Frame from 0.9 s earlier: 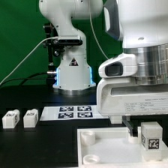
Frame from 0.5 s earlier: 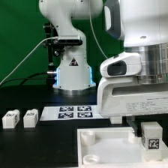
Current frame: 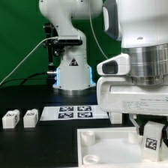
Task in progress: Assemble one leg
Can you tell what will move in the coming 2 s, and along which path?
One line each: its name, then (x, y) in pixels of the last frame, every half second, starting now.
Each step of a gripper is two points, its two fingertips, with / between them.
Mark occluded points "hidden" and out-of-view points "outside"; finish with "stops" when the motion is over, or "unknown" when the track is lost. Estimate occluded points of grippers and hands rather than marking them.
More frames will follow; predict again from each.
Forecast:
gripper: (146, 135)/(163, 137) (149, 134)/(157, 140) (152, 133)/(152, 141) (152, 130)/(153, 146) (157, 117)/(160, 131)

